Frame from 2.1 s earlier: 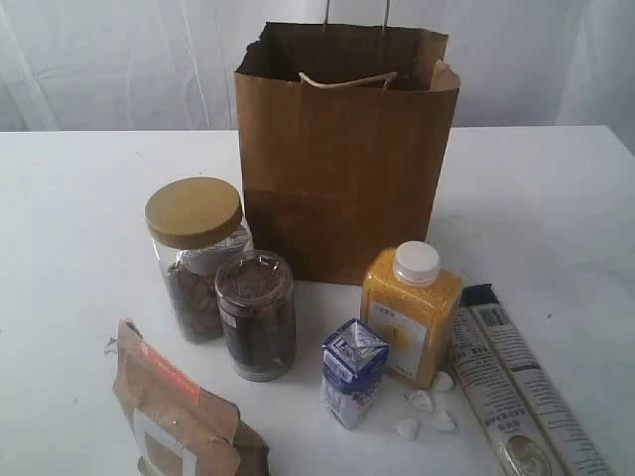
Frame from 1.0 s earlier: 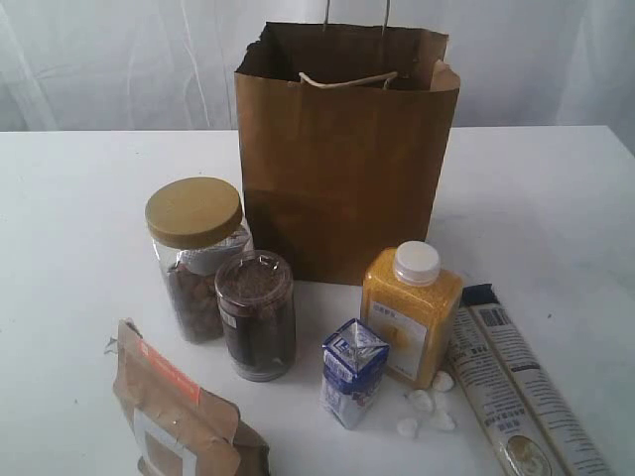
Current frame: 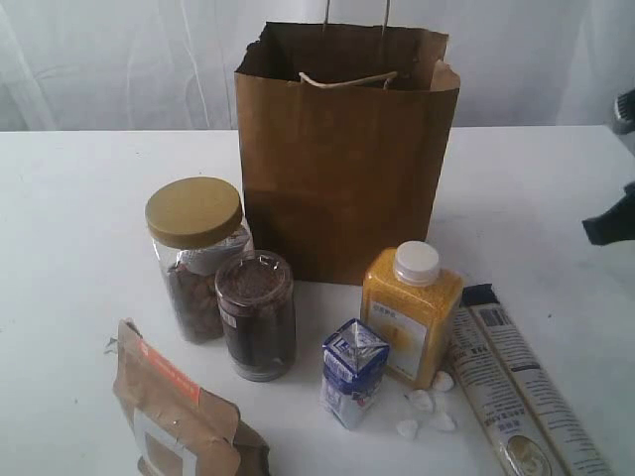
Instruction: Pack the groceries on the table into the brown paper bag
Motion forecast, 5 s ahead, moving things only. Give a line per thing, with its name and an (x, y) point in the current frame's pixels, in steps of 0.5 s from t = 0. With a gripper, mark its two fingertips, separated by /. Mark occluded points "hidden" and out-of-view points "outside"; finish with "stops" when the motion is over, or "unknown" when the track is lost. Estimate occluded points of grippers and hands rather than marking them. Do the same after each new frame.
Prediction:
yellow grain bottle with white cap: (410, 315) (410, 315) (410, 315) (410, 314) (410, 312) (411, 310) (416, 287) (418, 247) (369, 109) (318, 0) (355, 0)
small white candy: (443, 381) (443, 381) (443, 381) (443, 381) (443, 381) (443, 381) (449, 390) (453, 398) stops
robot's right gripper: outside (556, 242)/(557, 242) (425, 283)/(448, 246) (413, 286)/(452, 231) (399, 301)/(439, 255) (401, 311)/(429, 278) (404, 320)/(431, 287) (418, 259)/(448, 220) (352, 61)/(394, 33) outside outside

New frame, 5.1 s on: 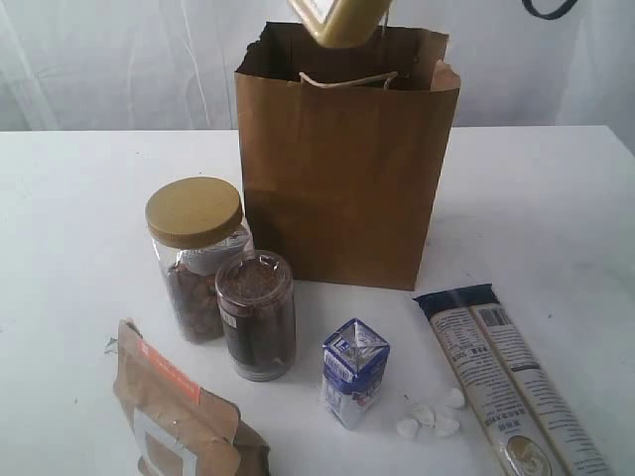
yellow grain bottle with white cap: (362, 0) (394, 10) (378, 61) (381, 69) (383, 104) hidden hidden hidden hidden hidden hidden
brown paper bag with handles: (345, 157) (345, 157) (345, 157) (345, 157) (345, 157) (344, 146) stops
robot's right gripper: outside outside (370, 16)/(417, 22) (370, 23)/(417, 30) (361, 17)/(416, 25) (354, 14)/(420, 25) outside/(375, 4) (311, 7)/outside (513, 201)/(575, 143) (526, 365)/(580, 322) (570, 352)/(570, 351)

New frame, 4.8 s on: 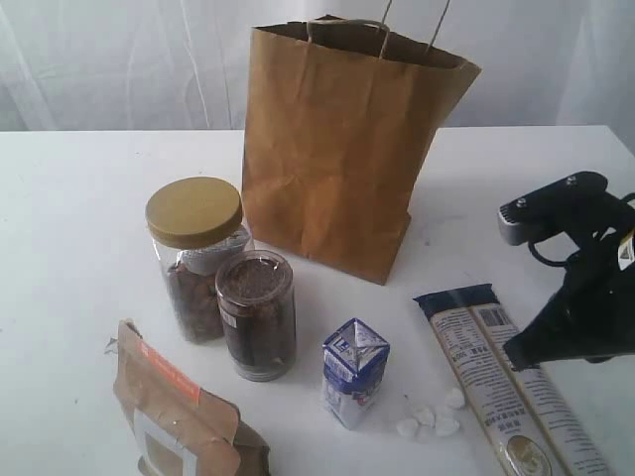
brown paper bag with handles: (344, 145) (344, 145) (344, 145) (344, 145) (344, 145) (344, 145) (332, 149) (352, 167) (372, 184) stops
robot's right gripper: (557, 350)/(561, 348) (616, 295)/(616, 295) (542, 53)/(542, 53) (458, 76)/(489, 32) (353, 91)/(380, 30) (348, 104)/(376, 52) (350, 115)/(350, 114) (390, 147)/(390, 146) (405, 150)/(405, 149) (393, 167)/(416, 133) (407, 124)/(441, 76)

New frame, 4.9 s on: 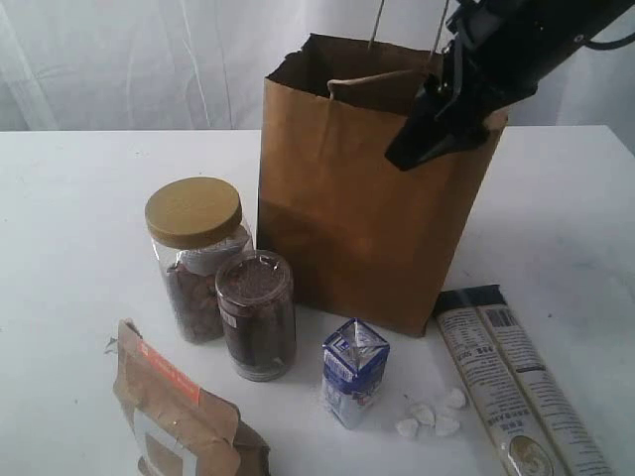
clear nut jar with gold lid: (200, 260) (200, 260) (200, 260) (200, 260) (200, 260) (200, 260) (200, 258) (197, 253) (188, 229) (155, 115) (151, 0)
robot's left gripper: outside outside outside (71, 158)/(83, 184) (82, 132)/(114, 187) (183, 141)/(210, 212) (192, 169)/(229, 214) (202, 193)/(231, 242) (188, 185)/(225, 229) (109, 16)/(177, 78) outside
robot's right gripper: (395, 155)/(427, 112) outside outside (601, 400)/(601, 400) (597, 400)/(597, 400) (596, 400)/(596, 400) (593, 400)/(593, 400) (586, 400)/(586, 400) (586, 400)/(586, 400) (584, 399)/(585, 398) (569, 370)/(569, 370)

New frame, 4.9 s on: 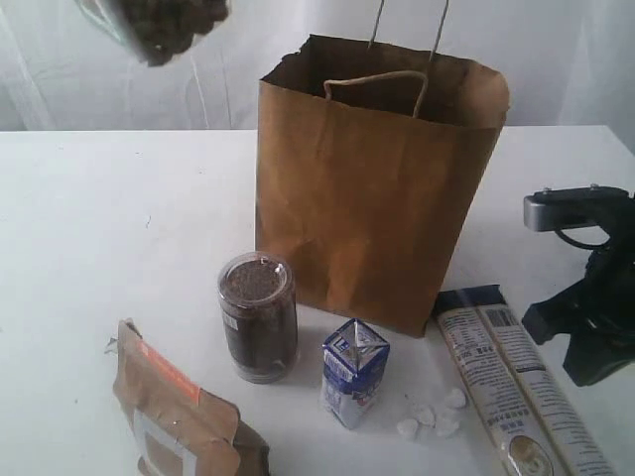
brown paper bag with handles: (373, 184) (373, 184) (373, 184) (373, 184) (373, 184) (373, 184) (365, 184) (345, 182) (337, 180) (348, 178) (357, 177)
clear nut jar with gold lid: (151, 0) hidden (411, 0) (451, 0) (430, 28) (337, 52) (322, 84) (310, 94) (306, 96) hidden hidden
robot's left gripper: outside outside outside outside outside outside outside/(424, 10) outside/(390, 11) outside/(386, 12) outside/(393, 9) outside/(352, 12)
robot's right gripper: (574, 379)/(574, 379) (503, 332)/(503, 332) (492, 324)/(492, 324) (475, 322)/(475, 322) (469, 341)/(469, 341) (469, 344)/(469, 344) stops

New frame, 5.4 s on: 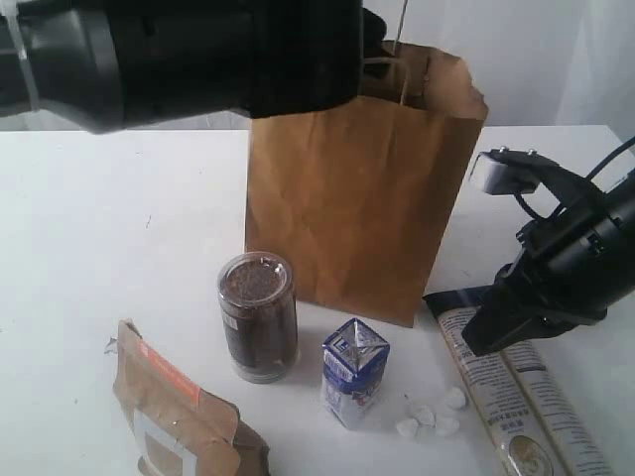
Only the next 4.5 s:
robot's left gripper: outside/(350, 23) outside outside outside outside outside outside outside outside outside
robot's right gripper: (470, 348)/(470, 348) (456, 350)/(456, 350) (361, 361)/(361, 361) (326, 311)/(331, 305) (263, 308)/(291, 268) (246, 308)/(288, 252) (243, 306)/(290, 255) (242, 321)/(289, 271) (241, 321)/(289, 270) (243, 390)/(287, 331)

